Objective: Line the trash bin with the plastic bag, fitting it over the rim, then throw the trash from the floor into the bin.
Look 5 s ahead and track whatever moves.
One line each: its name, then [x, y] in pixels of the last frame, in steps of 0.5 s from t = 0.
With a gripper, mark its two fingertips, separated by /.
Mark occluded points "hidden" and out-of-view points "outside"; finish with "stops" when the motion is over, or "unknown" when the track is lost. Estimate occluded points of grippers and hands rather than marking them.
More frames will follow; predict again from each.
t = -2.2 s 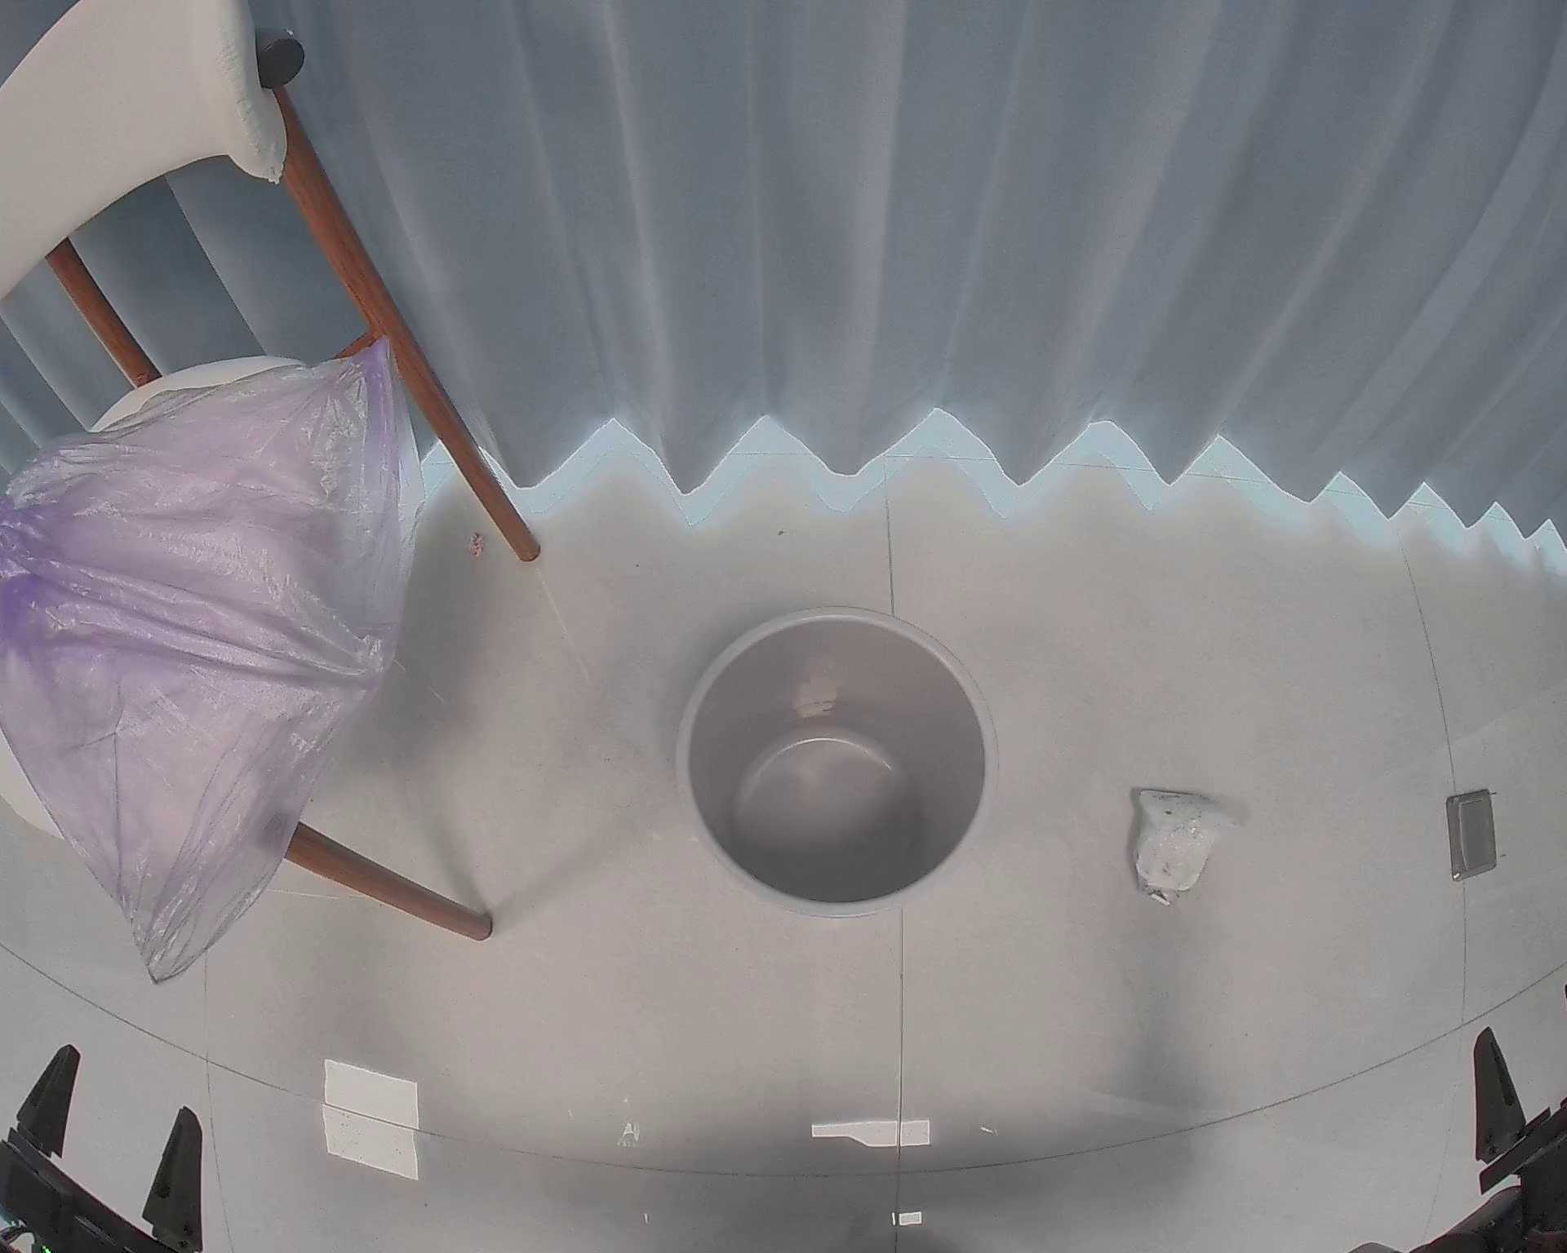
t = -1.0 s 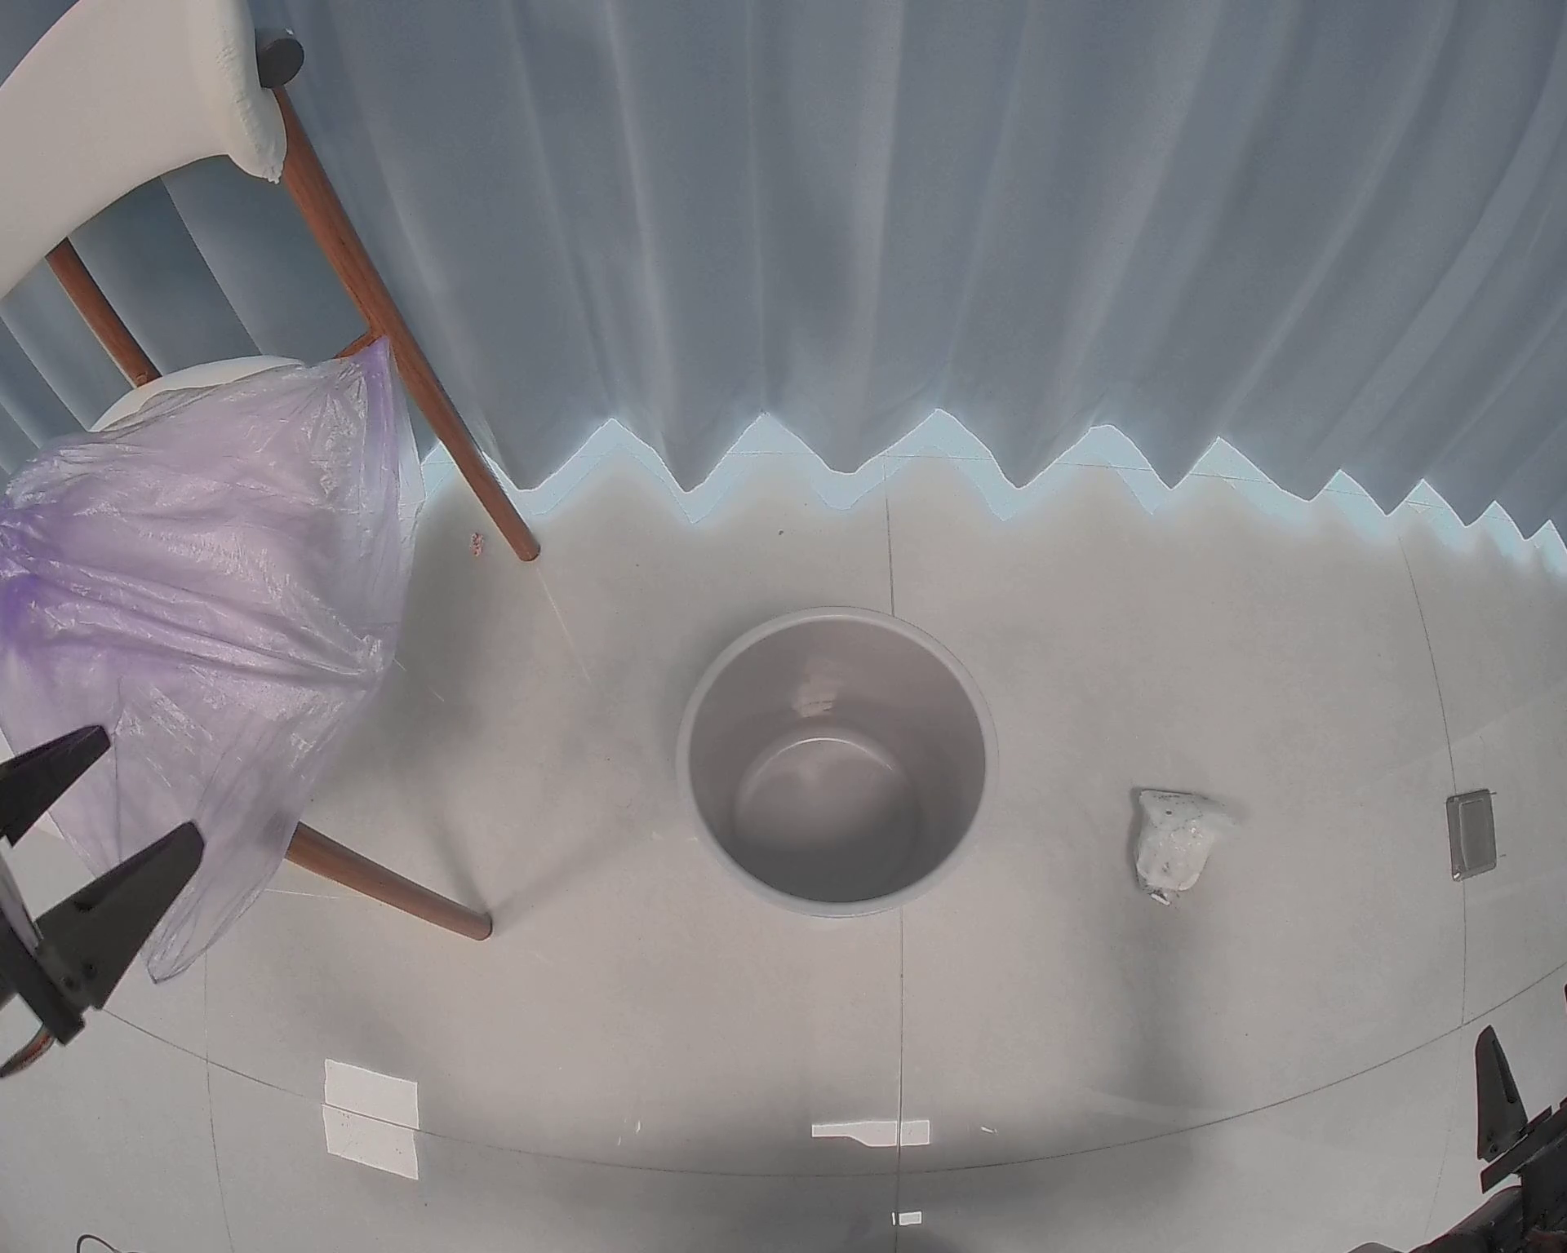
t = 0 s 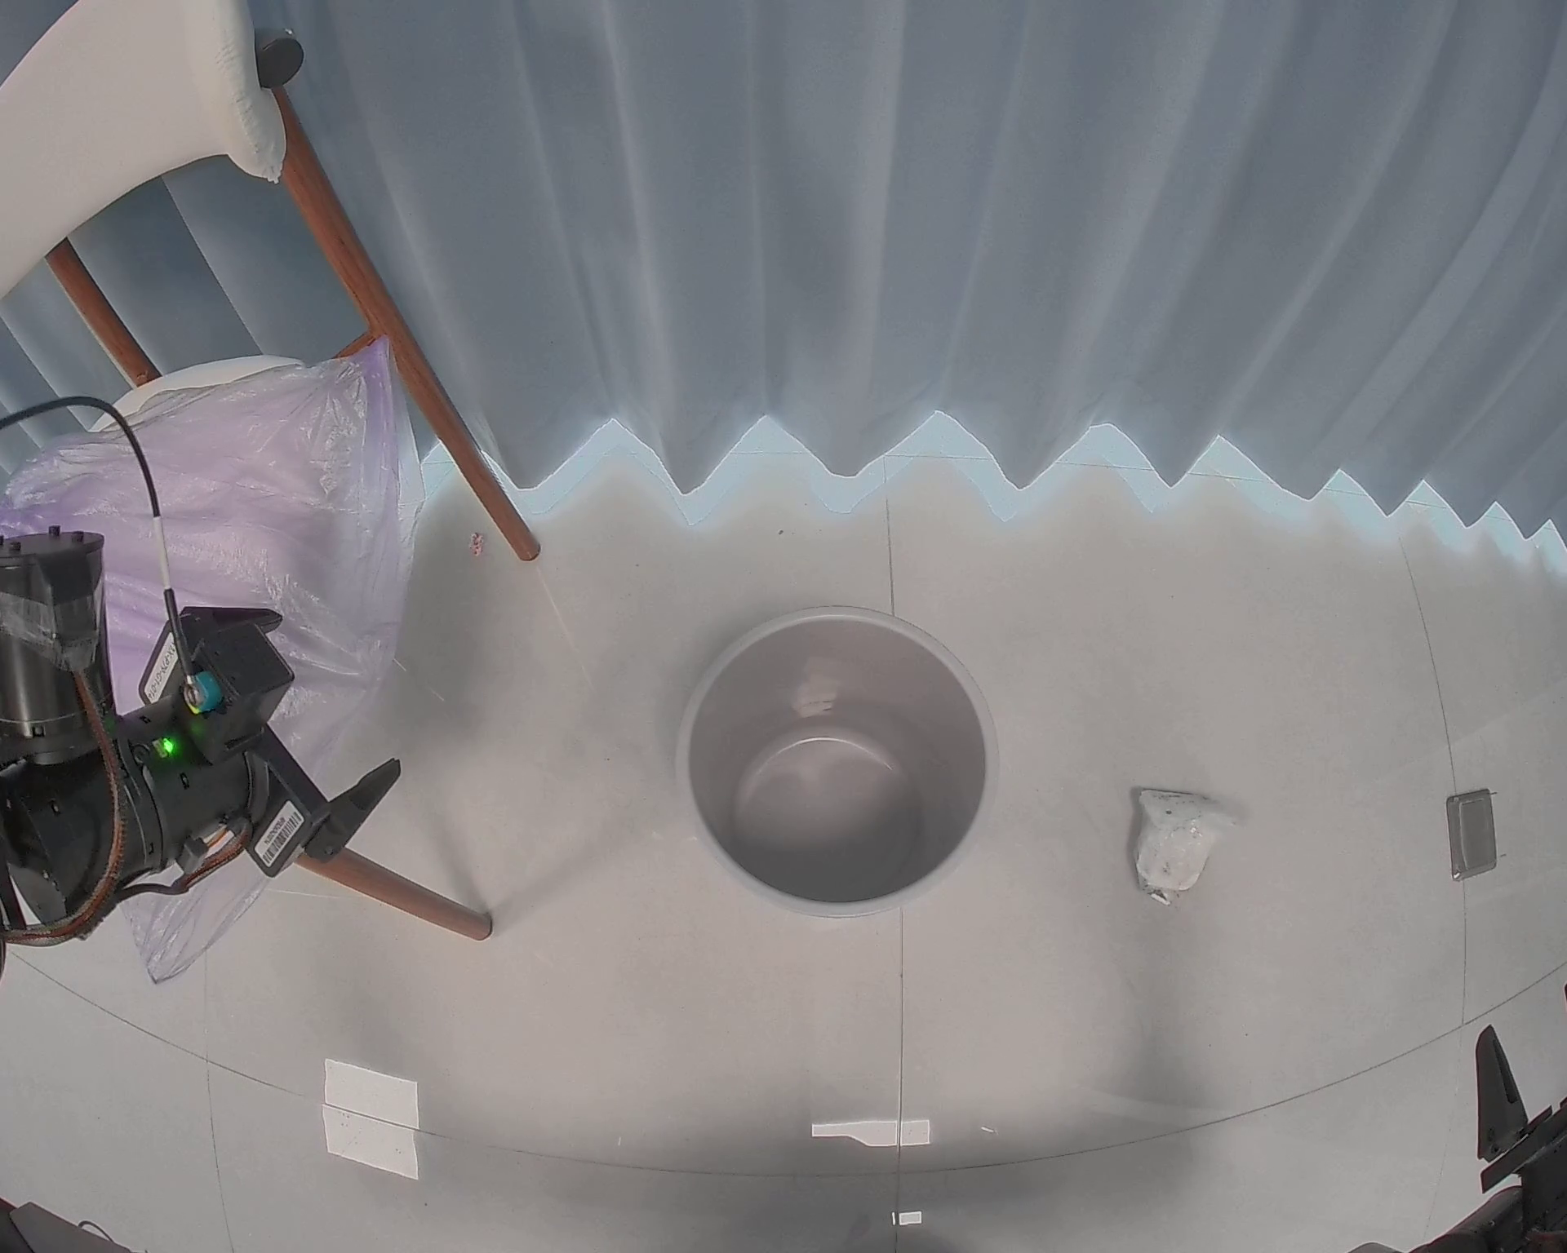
purple plastic bag: [206, 617] [206, 617] [201, 597] [186, 592] [211, 607] [328, 617] [446, 626] [642, 666] [766, 655] [845, 673] [834, 683]
robot's left gripper: [281, 627]/[391, 767] [296, 594]/[390, 726] [324, 616]/[338, 635] [282, 580]/[288, 583] [298, 595]/[303, 593] [391, 549]/[394, 548] [613, 519]/[617, 520] [902, 587]/[909, 591] [927, 559]/[934, 563] [907, 531]/[915, 533] [945, 528]/[955, 531]

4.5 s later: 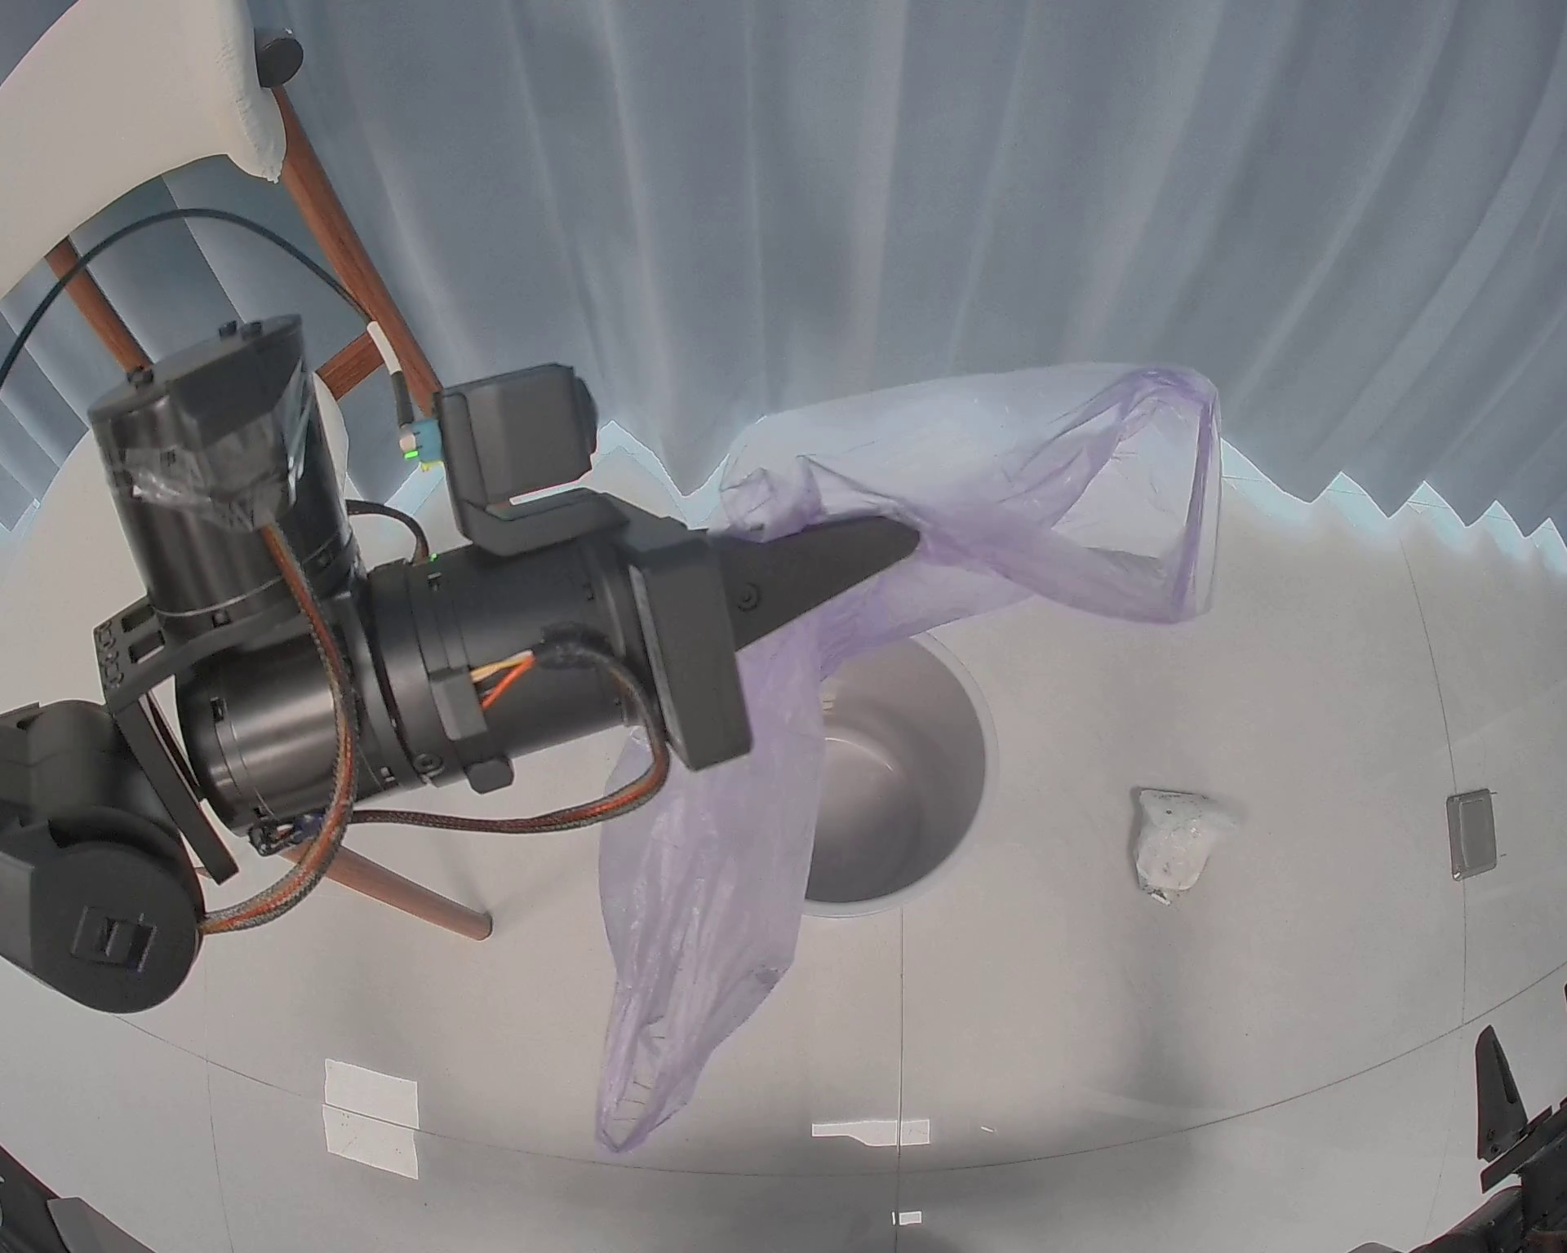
purple plastic bag: [845, 673] [834, 683] [811, 680] [783, 673] [781, 739] [795, 780] [810, 821] [814, 840] [833, 845] [856, 850] [870, 854]
gray trash bin: [835, 761] [835, 761] [835, 761] [835, 761] [835, 761] [837, 813] [839, 865] [840, 886] stops
robot's left gripper: [907, 531]/[915, 533] [945, 528]/[955, 531] [811, 531]/[819, 536] [709, 513]/[716, 516] [718, 624]/[725, 627] [762, 681]/[769, 684] [812, 744]/[820, 749] [790, 764]/[797, 769] [856, 788]/[864, 793] [889, 804]/[896, 809] [908, 818]/[916, 824]
robot's right gripper: [1489, 1034]/outside [1489, 1034]/outside [1489, 1034]/outside [1489, 1034]/outside [1489, 1034]/outside [1488, 1035]/outside [1544, 980]/outside [1492, 878]/[1513, 885] [1282, 801]/[1343, 819] [1114, 763]/[1215, 760] [1022, 694]/[1137, 701]

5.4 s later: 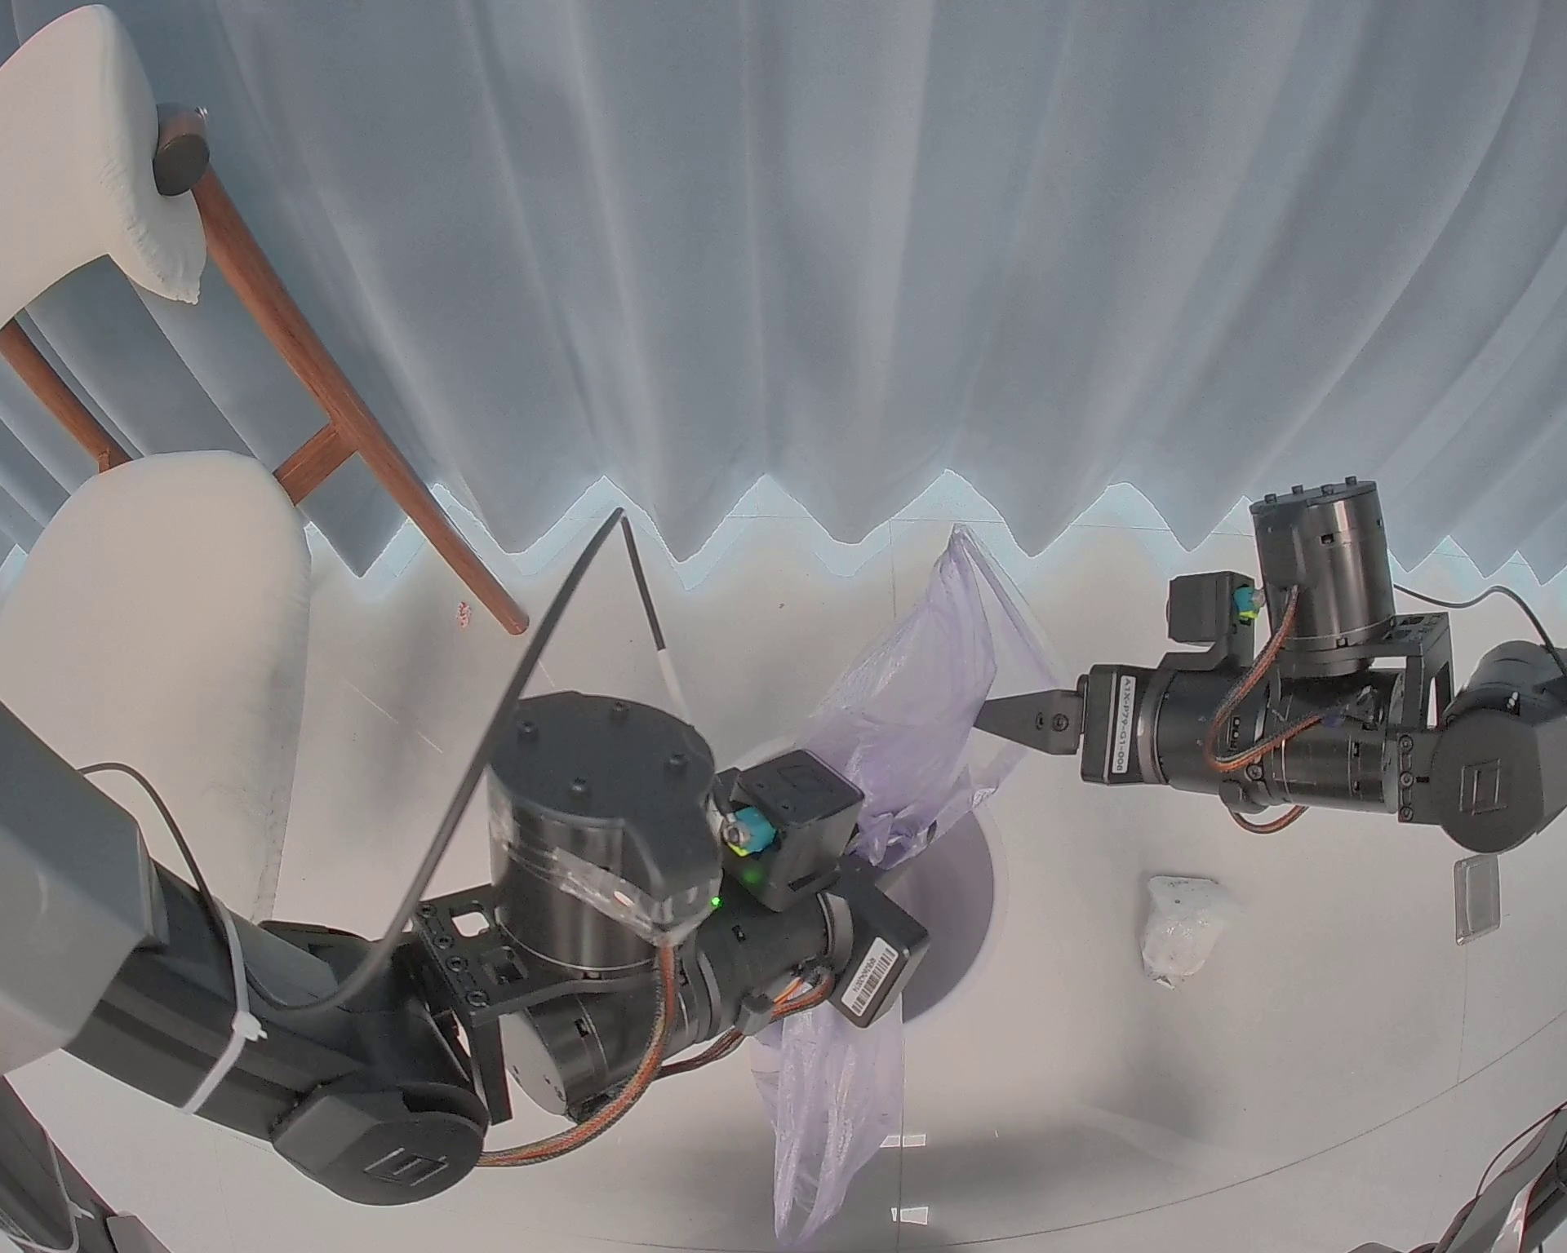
purple plastic bag: [881, 857] [899, 869] [907, 882] [911, 886] [913, 890] [915, 895] [916, 900] [901, 910] [884, 921] [868, 923] [861, 887]
robot's left gripper: [919, 823]/[927, 829] [932, 850]/[964, 878] [830, 844]/[983, 969] [657, 839]/[808, 955] [653, 900]/[795, 1039] [708, 948]/[840, 1086] [749, 954]/[876, 1086] [787, 965]/[889, 1068] [769, 972]/[776, 977] [697, 938]/[704, 940] [723, 799]/[729, 797]
robot's right gripper: [983, 720]/[1100, 724] [1034, 756]/[1041, 756] [1067, 772]/[1074, 772] [1092, 776]/[1098, 776] [1101, 769]/[1107, 769] [1107, 762]/[1113, 762] [1109, 762]/[1116, 762] [1111, 761]/[1117, 761] [1129, 783]/[1136, 783] [1106, 868]/[1112, 867] [1027, 807]/[1034, 807]

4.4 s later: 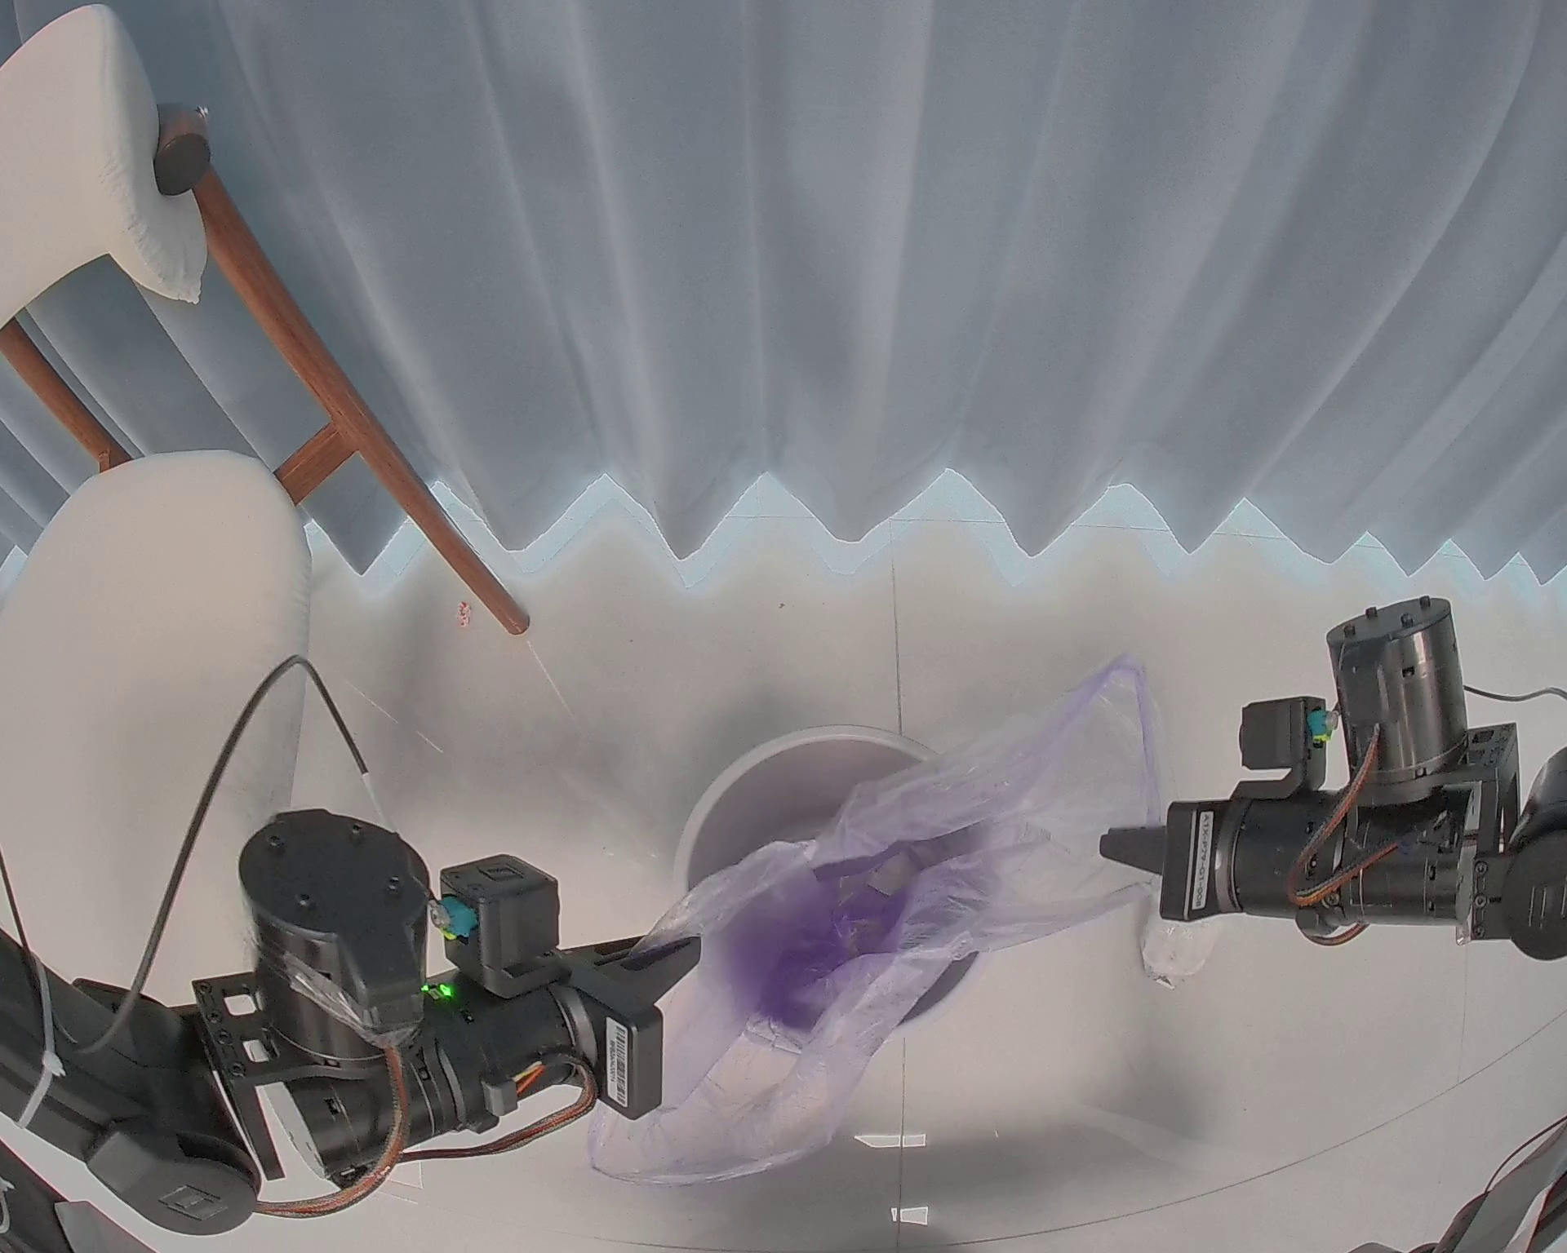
purple plastic bag: [869, 930] [863, 894] [856, 858] [850, 840] [845, 847] [857, 861] [901, 874] [892, 875] [876, 873] [852, 864] [851, 872]
robot's left gripper: [689, 946]/[697, 950] [726, 804]/[733, 802] [713, 814]/[719, 812] [706, 851]/[711, 850] [615, 839]/[621, 838] [601, 836]/[607, 835] [606, 804]/[611, 803] [573, 794]/[594, 789] [513, 783]/[620, 742] [495, 707]/[588, 635] [698, 647]/[795, 554]
robot's right gripper: [1111, 849]/[1118, 849] [1041, 816]/[1049, 816] [990, 774]/[997, 774] [968, 815]/[975, 815] [1084, 846]/[1091, 846] [1110, 850]/[1146, 849] [1119, 753]/[1213, 777] [1058, 755]/[1158, 771] [980, 837]/[1088, 834] [905, 910]/[1018, 886] [826, 998]/[944, 951]

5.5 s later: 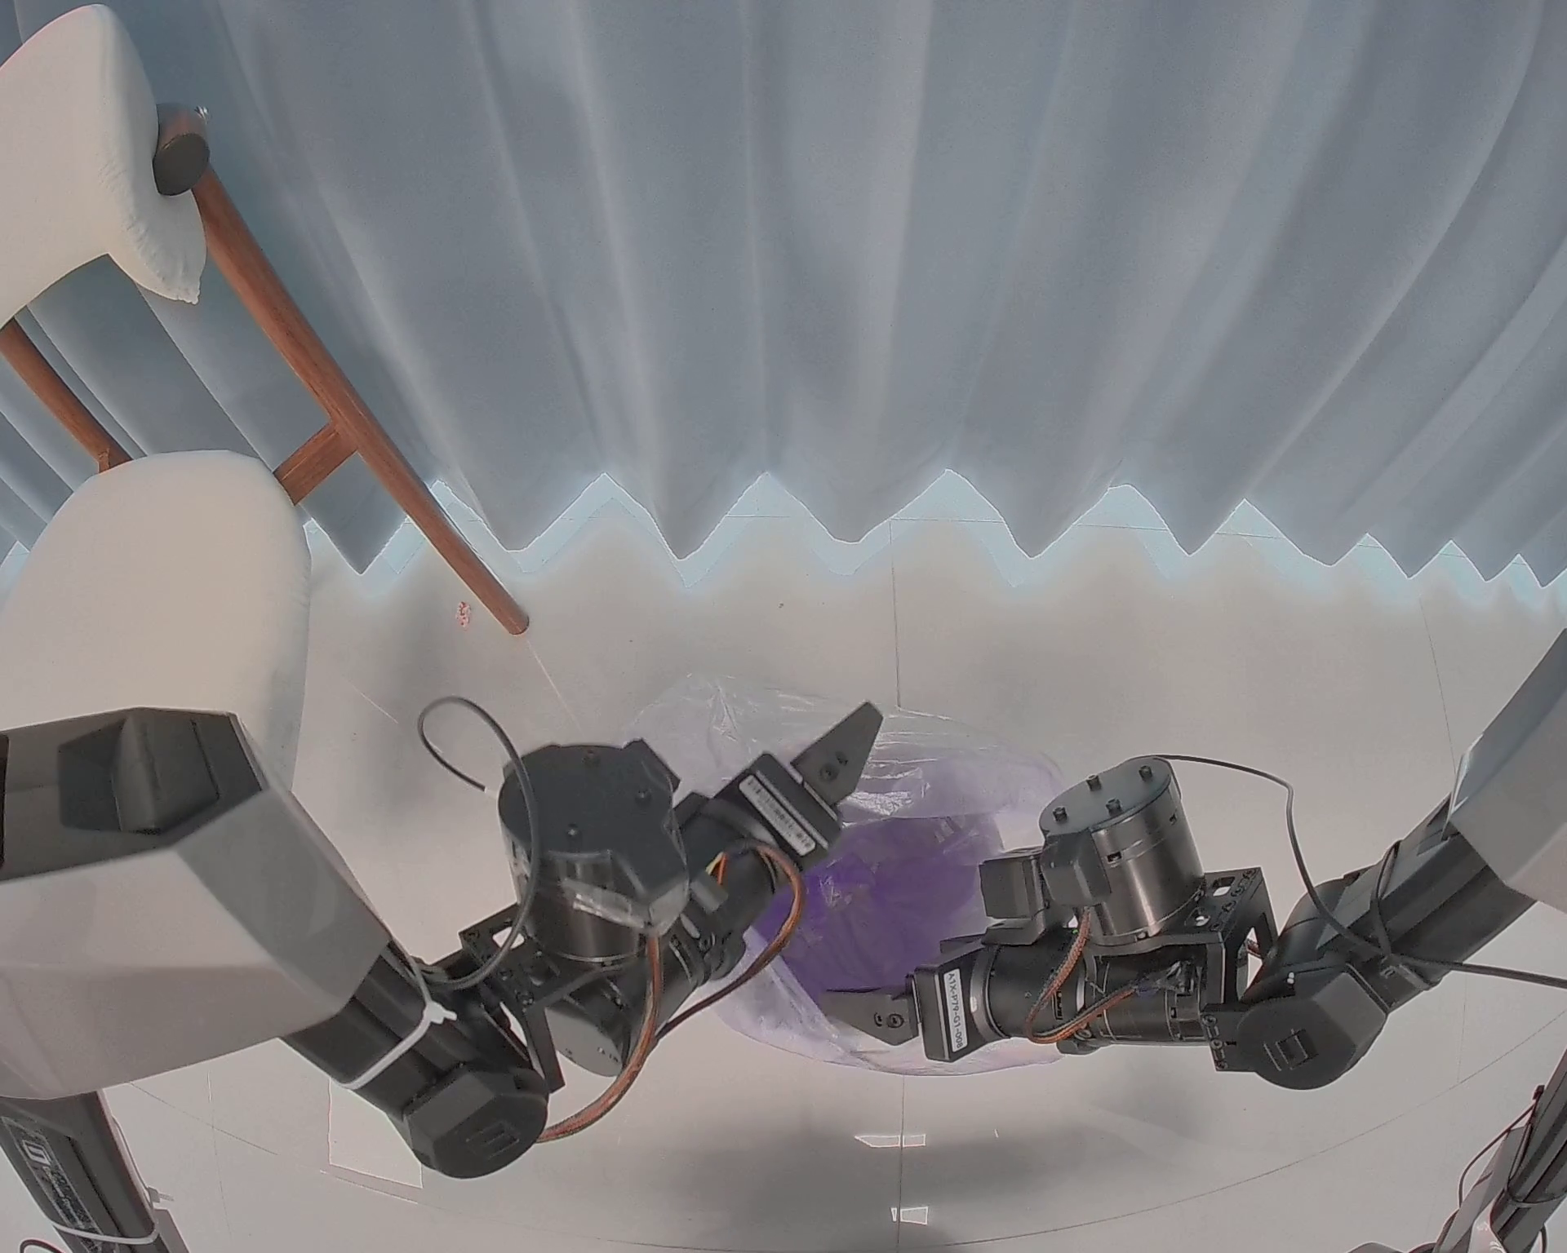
purple plastic bag: [850, 881] [840, 908] [852, 891] [853, 863] [854, 836] [857, 837] [877, 857] [877, 857] [874, 857] [870, 857] [863, 892]
robot's left gripper: [771, 799]/[870, 718] [712, 973]/[804, 905] [691, 1033]/[782, 975] [699, 1033]/[795, 983] [694, 1017]/[796, 977] [645, 1069]/[756, 1053] [628, 1077]/[722, 1036] [573, 1058]/[664, 1006] [623, 971]/[726, 930] [669, 949]/[723, 927] [653, 1023]/[659, 1022]
robot's right gripper: [832, 1001]/[950, 955] [871, 951]/[986, 917] [838, 718]/[955, 714] [830, 621]/[939, 631] [831, 622]/[942, 635] [825, 722]/[936, 733] [949, 513]/[1039, 589] [1124, 770]/[1220, 776] [1066, 883]/[1168, 854] [1066, 872]/[1101, 863] [1105, 896]/[1111, 895]

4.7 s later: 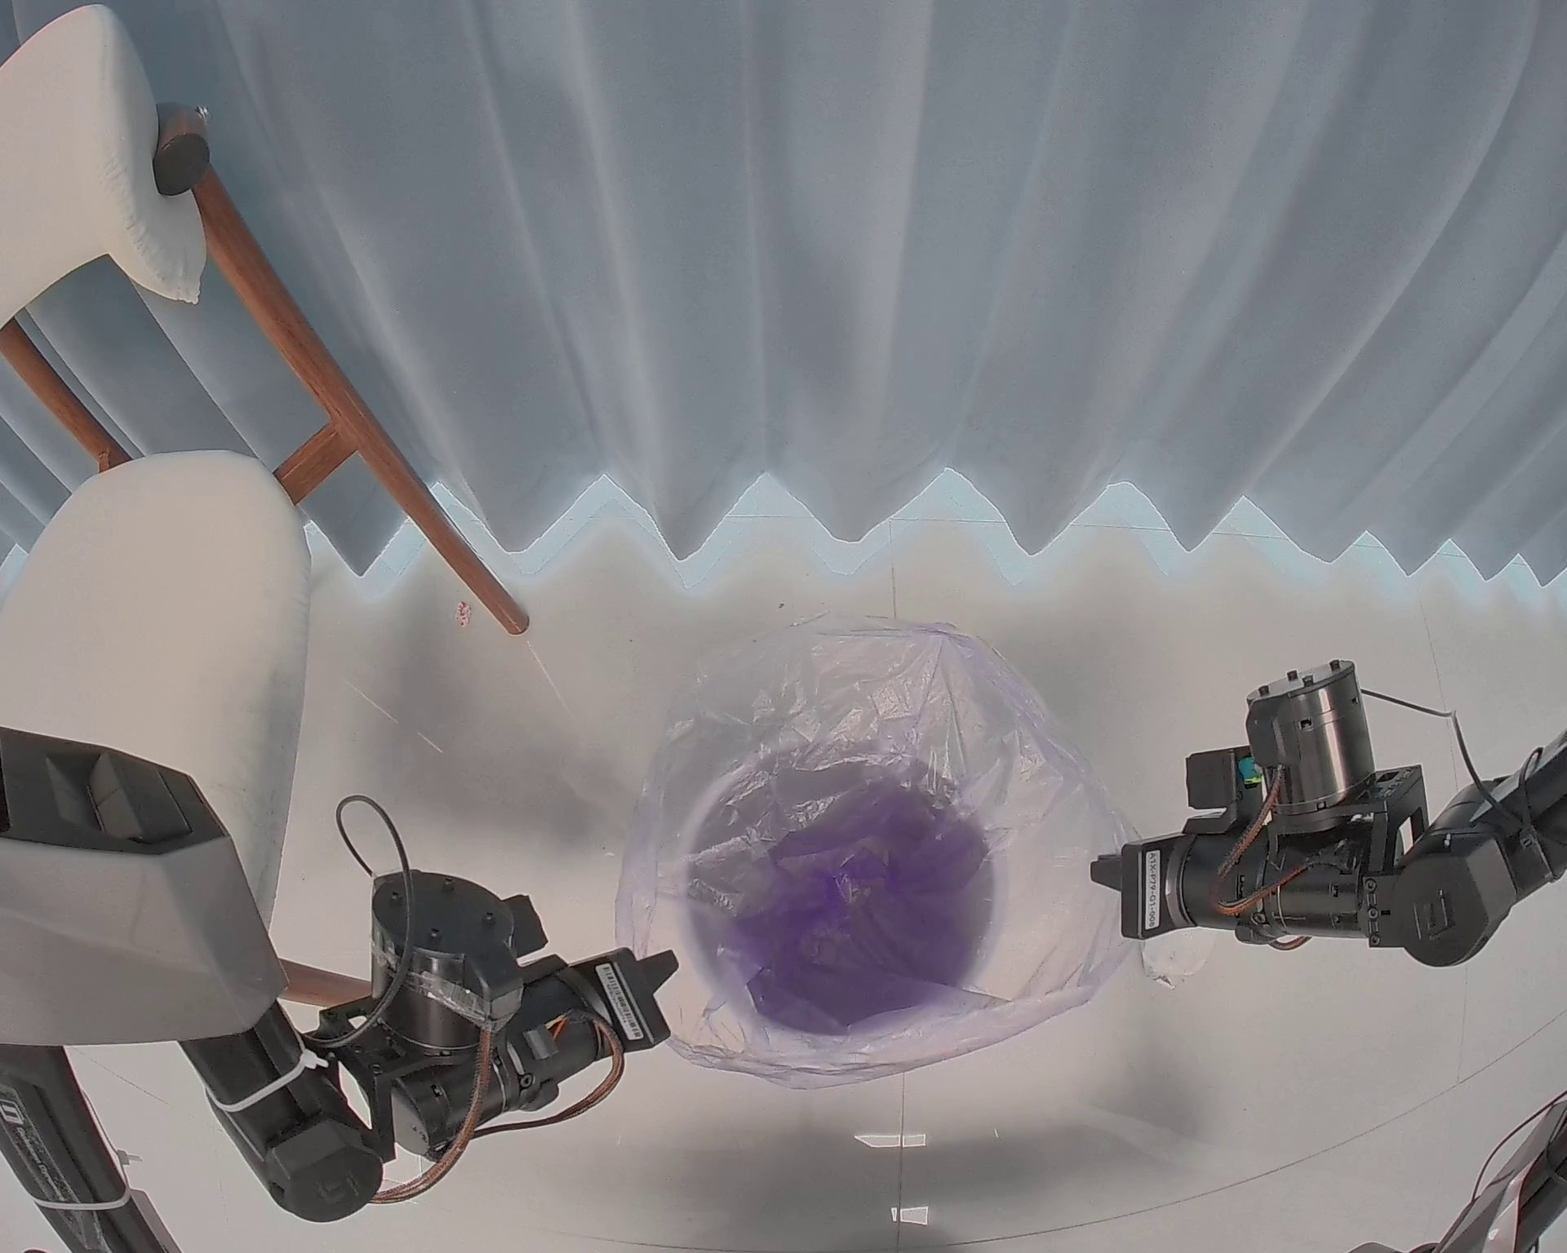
purple plastic bag: [869, 857] [860, 916] [850, 966] [841, 976] [838, 976] [845, 962] [854, 932] stops
robot's left gripper: [667, 966]/[672, 964] [655, 1079]/[661, 1078] [628, 1110]/[634, 1111] [588, 1084]/[594, 1085] [591, 1061]/[597, 1061] [602, 1051]/[607, 1051] [614, 1002]/[620, 1002] [591, 938]/[647, 935] [511, 958]/[640, 955] [499, 961]/[644, 971] [545, 985]/[698, 1009]
robot's right gripper: [1100, 874]/[1106, 872] [1103, 933]/[1109, 931] [1070, 965]/[1076, 963] [1058, 954]/[1063, 953] [1062, 935]/[1068, 935] [1064, 918]/[1069, 917] [1059, 876]/[1065, 875] [1040, 870]/[1107, 865] [1061, 934]/[1156, 915] [1112, 952]/[1210, 921] [1087, 963]/[1199, 936]

